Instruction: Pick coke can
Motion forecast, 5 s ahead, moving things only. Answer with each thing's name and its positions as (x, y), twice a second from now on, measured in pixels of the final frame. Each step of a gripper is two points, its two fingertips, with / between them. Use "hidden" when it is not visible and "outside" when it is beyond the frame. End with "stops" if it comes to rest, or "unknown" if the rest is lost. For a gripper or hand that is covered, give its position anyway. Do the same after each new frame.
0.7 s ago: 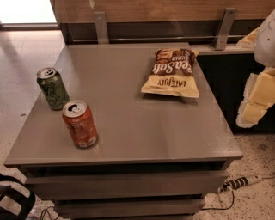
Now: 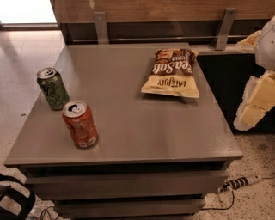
robot gripper: (240, 126)/(236, 46) (211, 130)/(211, 52) (181, 134)/(185, 57) (166, 137)/(172, 64) (151, 139)/(158, 72) (138, 141)/(147, 77) (126, 141)/(137, 79) (116, 143)/(126, 82) (107, 146)/(116, 85) (98, 148)/(107, 87) (91, 148)/(98, 86)

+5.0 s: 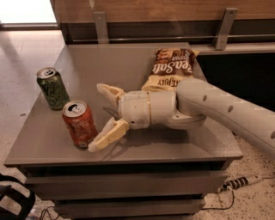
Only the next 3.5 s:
red coke can: (80, 125) (80, 125) (78, 122) (76, 120) (75, 122) (74, 120) (73, 107) (74, 87)
robot gripper: (91, 148)/(98, 86) (80, 146)/(86, 94) (73, 140)/(80, 102) (69, 135)/(77, 107) (68, 136)/(76, 108) (67, 134)/(75, 106) (67, 123)/(74, 93) (67, 104)/(76, 72)

